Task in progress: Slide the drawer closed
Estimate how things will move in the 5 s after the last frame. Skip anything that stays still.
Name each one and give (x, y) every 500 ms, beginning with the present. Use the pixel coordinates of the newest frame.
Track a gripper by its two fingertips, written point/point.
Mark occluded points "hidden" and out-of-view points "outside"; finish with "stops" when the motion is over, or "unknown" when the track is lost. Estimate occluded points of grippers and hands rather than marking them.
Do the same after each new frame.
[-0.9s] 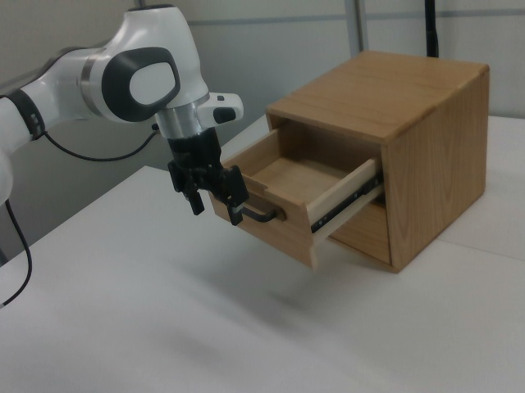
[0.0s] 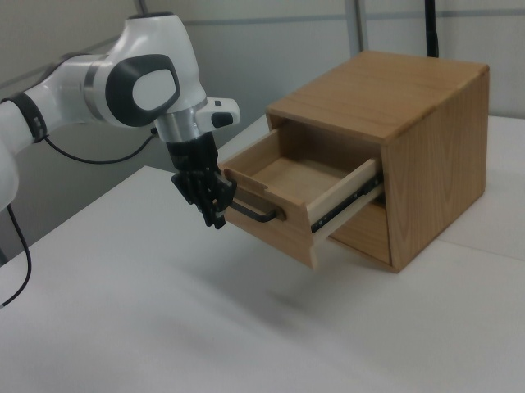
wooden drawer with black handle: (294, 192) (295, 191) (303, 184) (317, 173) (324, 166) (326, 162) stops
gripper: (223, 226)/(213, 223) (232, 226)/(231, 226) (255, 209)/(255, 209) (291, 197)/(291, 197) (320, 166)/(320, 166) (324, 162)/(323, 162) (312, 194)/(312, 194) (268, 220)/(266, 219) (253, 221)/(235, 215) (259, 221)/(226, 209) (259, 221)/(226, 209)

